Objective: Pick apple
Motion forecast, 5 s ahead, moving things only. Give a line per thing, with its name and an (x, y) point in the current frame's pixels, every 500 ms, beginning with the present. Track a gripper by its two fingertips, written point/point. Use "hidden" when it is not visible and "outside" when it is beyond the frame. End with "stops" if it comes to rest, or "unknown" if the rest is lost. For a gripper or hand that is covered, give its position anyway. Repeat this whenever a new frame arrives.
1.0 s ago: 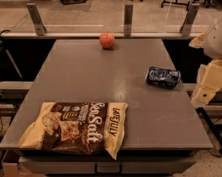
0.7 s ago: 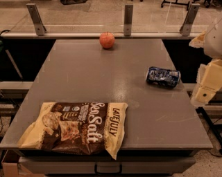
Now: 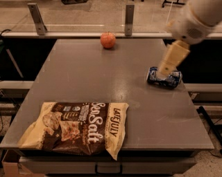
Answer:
red apple: (107, 40) (107, 40) (107, 40) (107, 40) (107, 40) (107, 40) (107, 40) (107, 39) (106, 37) (101, 31) (95, 29)
robot gripper: (160, 76)/(167, 28) (145, 67)/(153, 29) (130, 57)/(139, 31) (117, 49)/(127, 32) (105, 45)/(116, 32) (96, 44)/(109, 33) (96, 46)/(107, 35) (98, 47)/(106, 36) (100, 44)/(105, 35) (95, 39)/(100, 29) (90, 40)/(96, 27)

